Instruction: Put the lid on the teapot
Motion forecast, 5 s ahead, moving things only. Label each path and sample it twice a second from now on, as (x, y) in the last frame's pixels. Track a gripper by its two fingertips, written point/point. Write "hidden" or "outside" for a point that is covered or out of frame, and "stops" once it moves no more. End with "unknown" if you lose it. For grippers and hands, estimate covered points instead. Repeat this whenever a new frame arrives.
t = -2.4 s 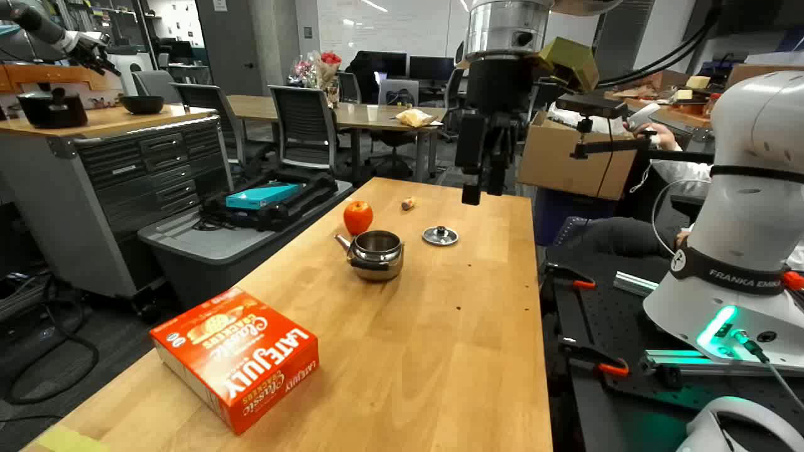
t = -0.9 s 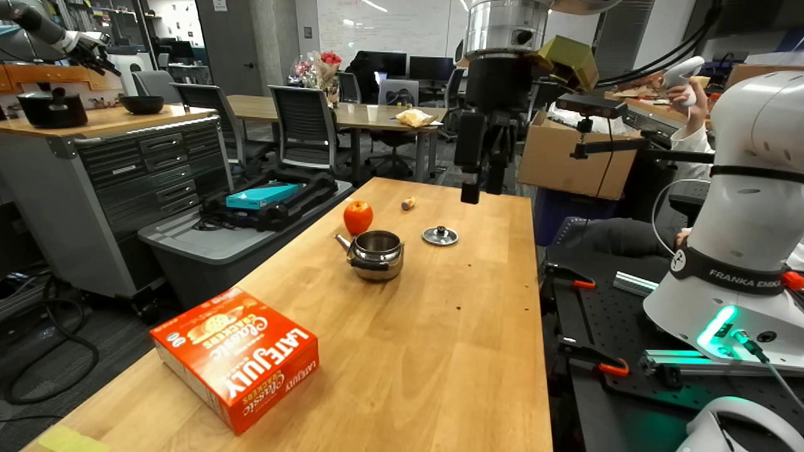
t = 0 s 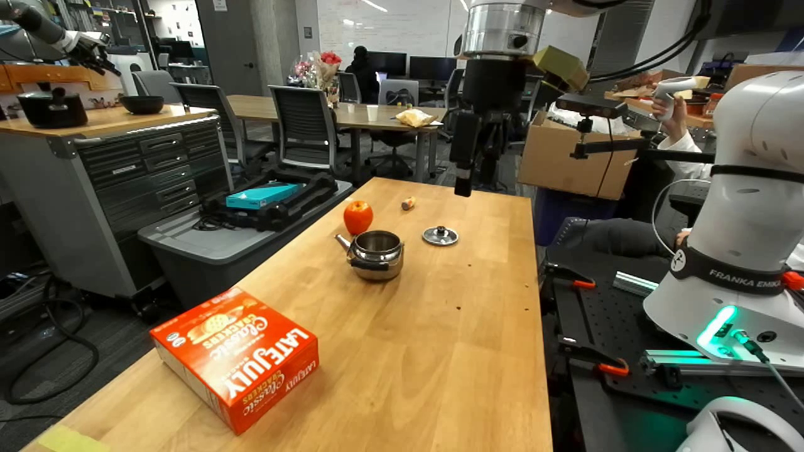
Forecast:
gripper: (484, 183)/(463, 194) (472, 163)/(449, 173) (467, 152)/(440, 154) (468, 151)/(439, 149) (470, 152)/(439, 147) (463, 158)/(431, 151) (461, 177)/(429, 174) (459, 192)/(428, 192) (447, 198)/(417, 196) (446, 207)/(416, 206) (447, 217)/(417, 217)

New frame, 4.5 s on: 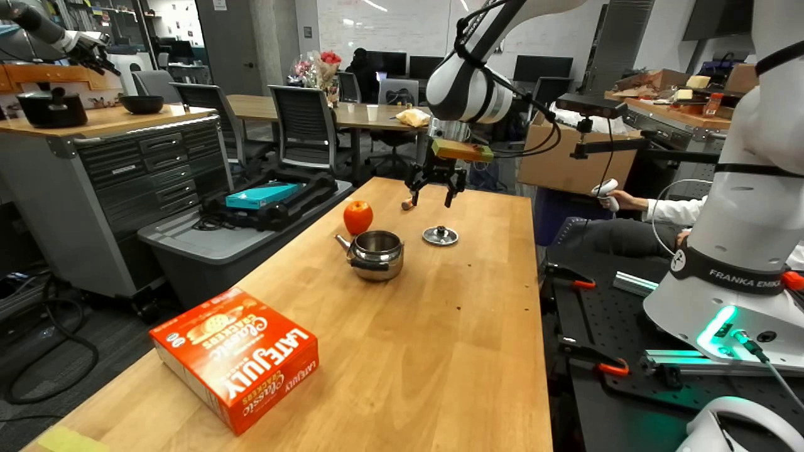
round metal teapot lid: (440, 236) (440, 236) (440, 236) (440, 236) (439, 236) (437, 236) (436, 236) (433, 234) (427, 223) (417, 205) (406, 191)
gripper: (446, 207)/(415, 205) (447, 216)/(417, 216) (448, 221)/(418, 222) (451, 225)/(421, 227) (454, 227)/(424, 229) (448, 232)/(432, 233) (443, 232)/(434, 232) (440, 230)/(431, 231) (435, 220)/(425, 220) (431, 193)/(421, 193) (413, 187)/(403, 187)

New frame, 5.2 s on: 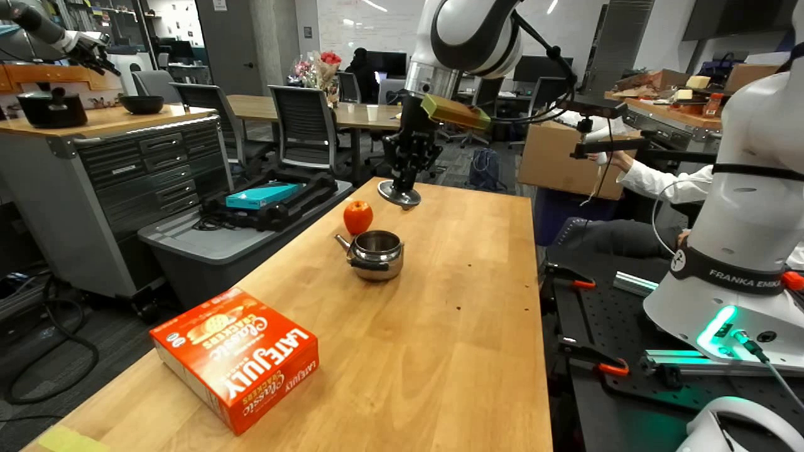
round metal teapot lid: (400, 192) (386, 188) (376, 203) (373, 212) (372, 223) (373, 234) (375, 234) stops
gripper: (408, 188)/(398, 188) (394, 182)/(384, 182) (384, 198)/(373, 199) (379, 204)/(368, 204) (381, 221)/(371, 223) (380, 227)/(369, 230) (382, 224)/(372, 227) (384, 226)/(374, 229) stops

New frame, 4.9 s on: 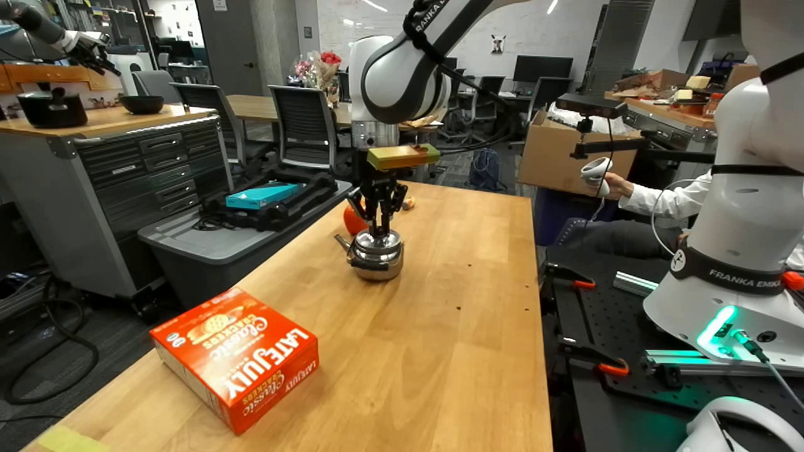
gripper: (385, 232)/(375, 235) (385, 232)/(374, 234) (384, 231)/(374, 234) (385, 230)/(374, 233) (385, 230)/(374, 233) (385, 232)/(374, 235) (385, 235)/(374, 238) (390, 229)/(365, 237) (388, 216)/(355, 224) (394, 211)/(363, 219) (419, 213)/(395, 224)

